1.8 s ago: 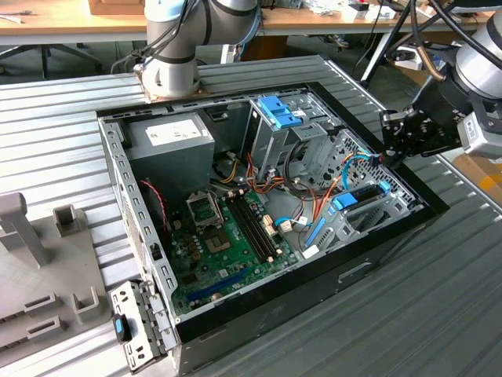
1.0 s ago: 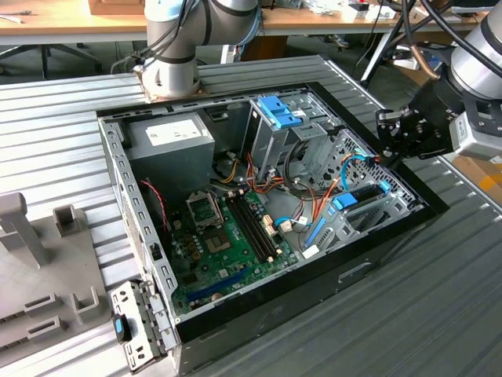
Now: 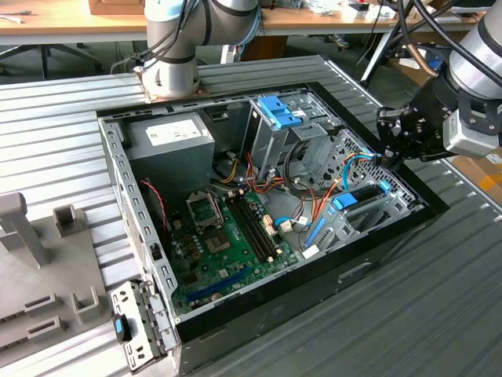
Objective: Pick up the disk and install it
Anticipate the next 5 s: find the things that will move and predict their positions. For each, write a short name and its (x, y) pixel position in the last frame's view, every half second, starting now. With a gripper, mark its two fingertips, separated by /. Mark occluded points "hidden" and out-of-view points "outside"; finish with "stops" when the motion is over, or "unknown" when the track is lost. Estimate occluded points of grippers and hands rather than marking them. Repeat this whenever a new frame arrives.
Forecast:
gripper: (388, 160)/(391, 161) (388, 160)/(391, 162) (388, 161)/(392, 163) (388, 162)/(392, 164) (389, 163)/(393, 165) (391, 164)/(395, 166) (391, 165)/(394, 167) (387, 165)/(391, 167) (387, 166)/(390, 169) stops

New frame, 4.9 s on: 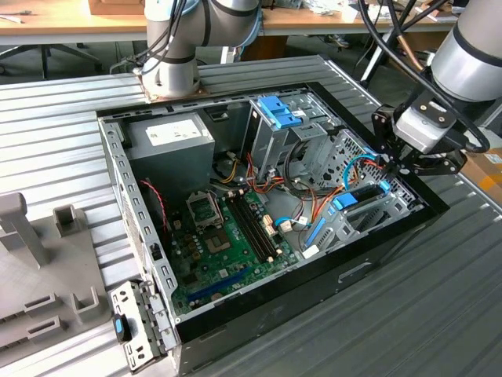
black power cable connector: (387, 169) (386, 167) (385, 165) (383, 164) (381, 161) (379, 159) (378, 157) (376, 157) (376, 158) (375, 160) (373, 163)
gripper: (390, 169)/(393, 171) (387, 165)/(390, 168) (387, 164)/(390, 167) (386, 164)/(389, 167) (384, 161)/(387, 164) (385, 162)/(388, 165) (384, 160)/(386, 163) (382, 161)/(385, 164) (383, 162)/(385, 165) (378, 163)/(381, 166) (376, 165)/(378, 168)

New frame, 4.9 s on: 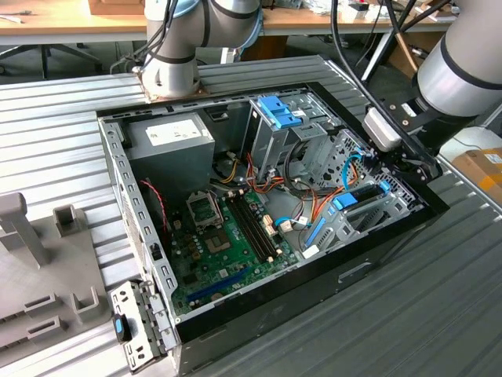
black power cable connector: (373, 163) (373, 164) (373, 166) (374, 167) (374, 167) (373, 170) (371, 177) (370, 179) stops
gripper: (376, 164)/(378, 168) (377, 166)/(379, 169) (379, 169)/(381, 172) (380, 170)/(382, 173) (380, 170)/(382, 173) (378, 171)/(381, 174) (373, 178)/(375, 182) stops

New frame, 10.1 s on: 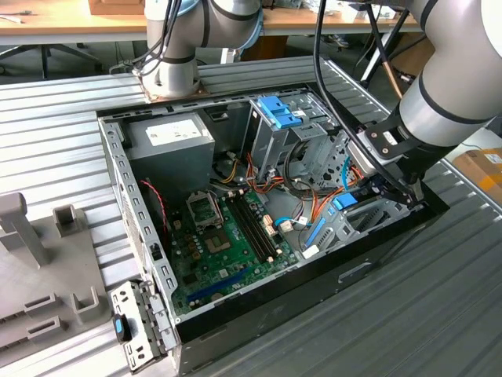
gripper: (368, 184)/(370, 187) (368, 184)/(370, 187) (367, 184)/(370, 188) (368, 180)/(373, 188) (373, 174)/(378, 181) (378, 166)/(384, 173) (386, 154)/(391, 162) (389, 148)/(395, 155) (384, 144)/(390, 151) (380, 144)/(386, 152) (380, 144)/(385, 152)

